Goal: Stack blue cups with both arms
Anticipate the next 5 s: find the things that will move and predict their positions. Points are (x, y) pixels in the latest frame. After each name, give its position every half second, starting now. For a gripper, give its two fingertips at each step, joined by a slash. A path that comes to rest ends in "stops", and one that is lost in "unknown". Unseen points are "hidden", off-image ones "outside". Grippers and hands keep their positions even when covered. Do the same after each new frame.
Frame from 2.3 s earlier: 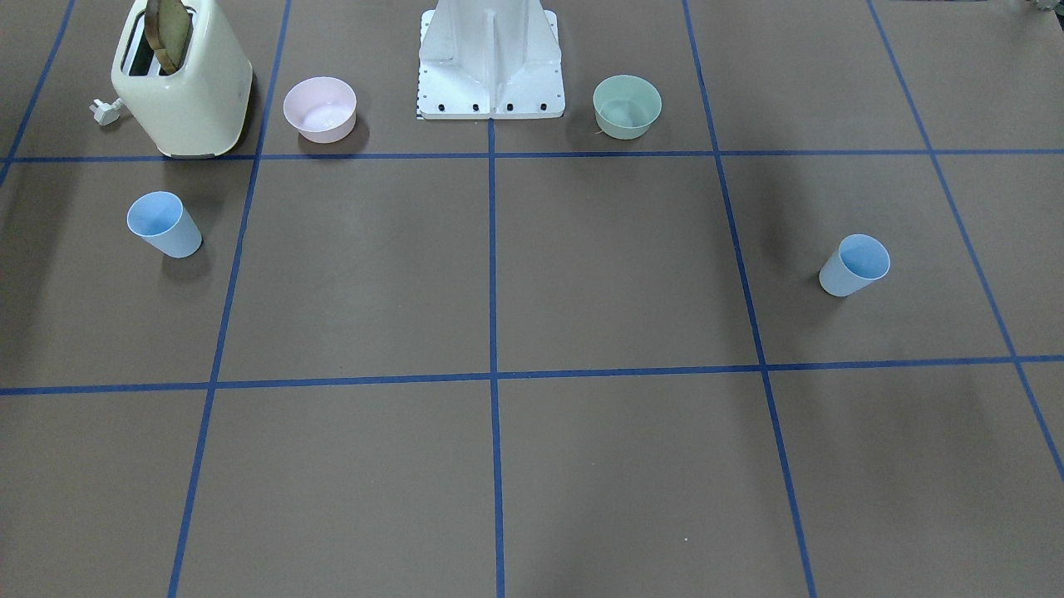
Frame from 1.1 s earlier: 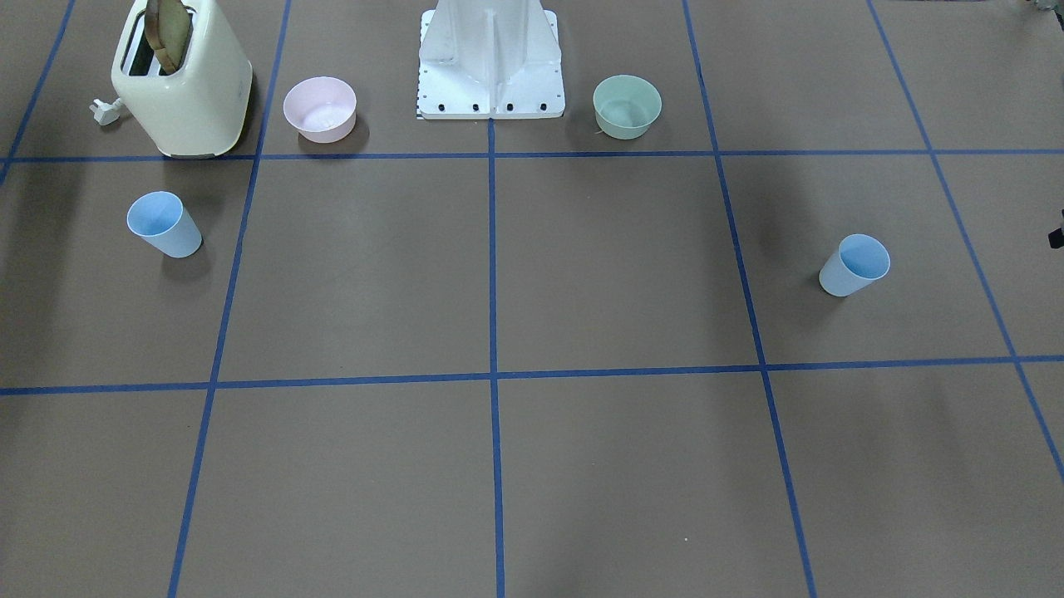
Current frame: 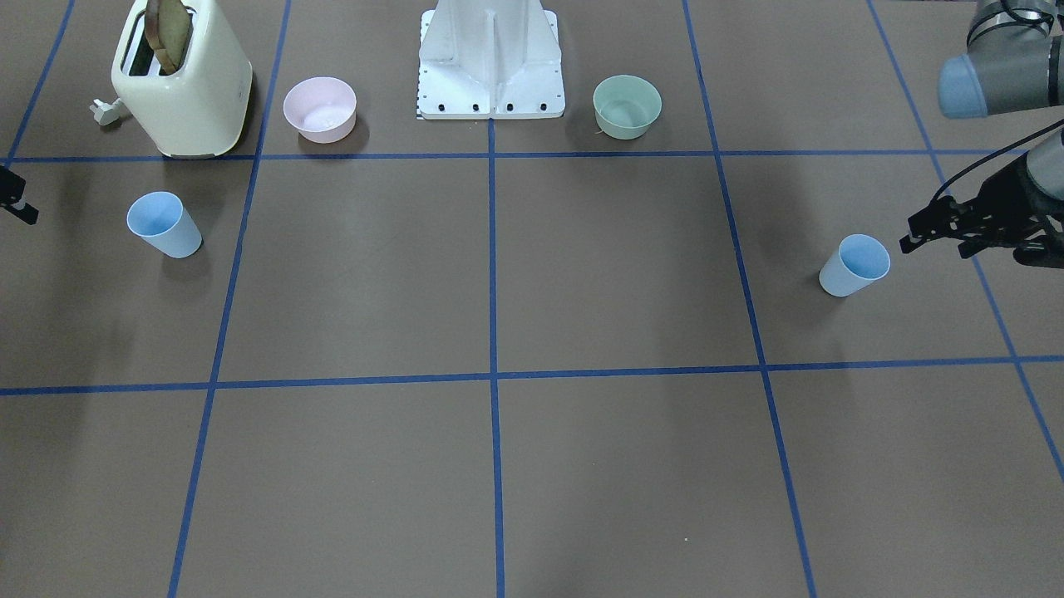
light blue cup: (854, 266) (854, 266) (854, 266) (850, 264) (840, 259) (779, 262) (682, 270) (605, 268) (554, 271) (542, 271) (521, 273)
robot's left gripper: (942, 255)/(889, 249) (917, 258)/(869, 252) (900, 262)/(865, 257) (882, 264)/(861, 260) (863, 260)/(862, 259) (811, 271)/(810, 271) (706, 270)/(705, 270) (630, 263)/(628, 263) (580, 265)/(579, 265) (560, 267)/(558, 267) (545, 268)/(543, 268)
robot's right gripper: (47, 220)/outside (67, 222)/(5, 236) (70, 222)/(7, 236) (70, 222)/(7, 237) (75, 221)/(13, 236) (101, 222)/(39, 238) (126, 217)/(66, 234) (146, 217)/(90, 235) (153, 218)/(110, 232) (142, 229)/(138, 231) (150, 233)/(148, 234)

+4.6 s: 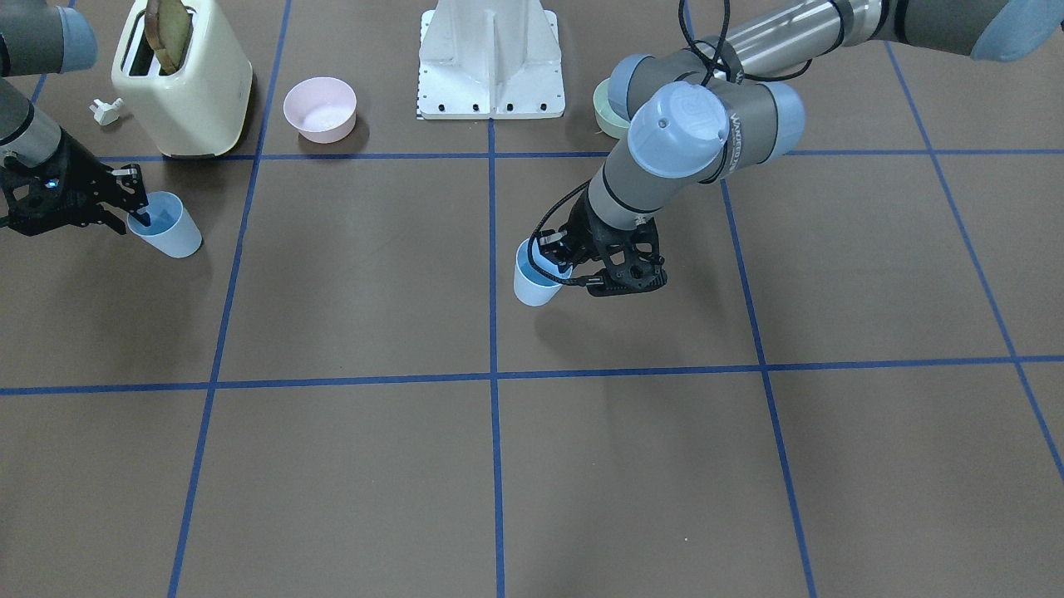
light blue cup: (540, 271) (519, 274) (501, 279) (498, 283) stops
light blue cup: (165, 224) (173, 232) (189, 242) (225, 241) (262, 238) (301, 234) (390, 226) (435, 239) (477, 252) (491, 255) (495, 254)
robot's left gripper: (559, 267)/(557, 267) (542, 269)/(541, 269) (526, 273)/(524, 273) (523, 277)/(520, 277) (534, 276)/(508, 277) (574, 275)/(539, 273) (665, 286)/(626, 281) (772, 304)/(716, 291) (802, 307)/(744, 292) stops
robot's right gripper: (142, 230)/(140, 231) (150, 234)/(148, 234) (162, 249)/(160, 250) (182, 254)/(180, 255) (212, 252)/(210, 253) (269, 242)/(267, 243) (360, 233)/(358, 234) (434, 238)/(432, 238) (460, 260)/(458, 261) (469, 259)/(467, 259) (470, 259)/(468, 259)

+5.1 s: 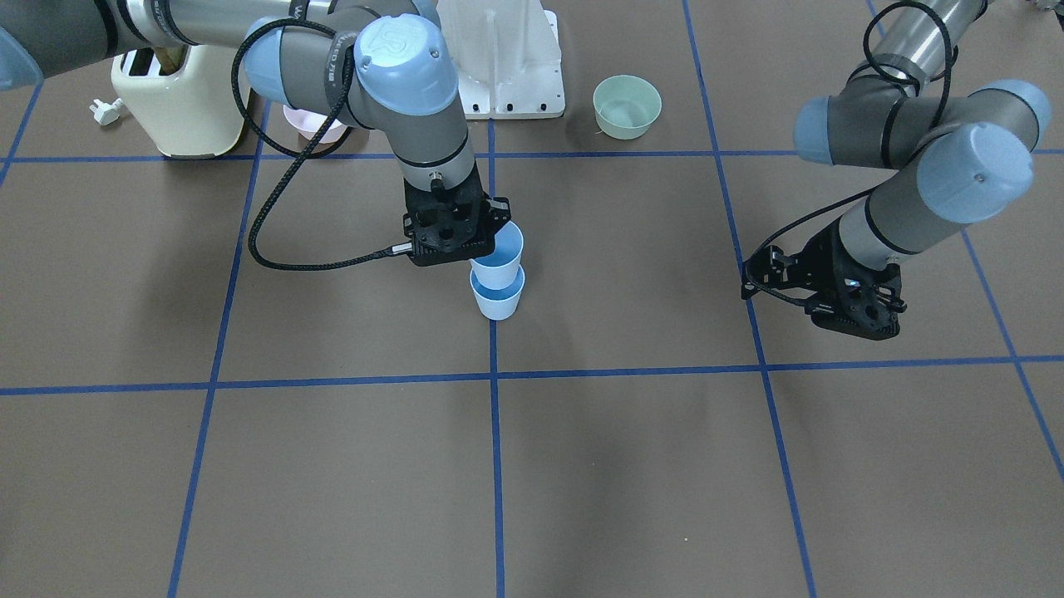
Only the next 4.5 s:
light blue cup: (495, 254) (496, 263) (497, 272) (497, 280) stops
robot's left gripper: (804, 307)/(746, 292) (804, 307)/(746, 292) (804, 307)/(747, 292) (804, 306)/(746, 292) (815, 310)/(757, 296) (883, 321)/(820, 302) (1015, 311)/(947, 287) outside/(1062, 254) outside outside
robot's right gripper: (470, 259)/(468, 259) (475, 266)/(473, 266) (472, 270)/(470, 271) (482, 269)/(455, 274) (481, 267)/(415, 279) (363, 307)/(290, 312) (187, 350)/(105, 351) outside outside outside

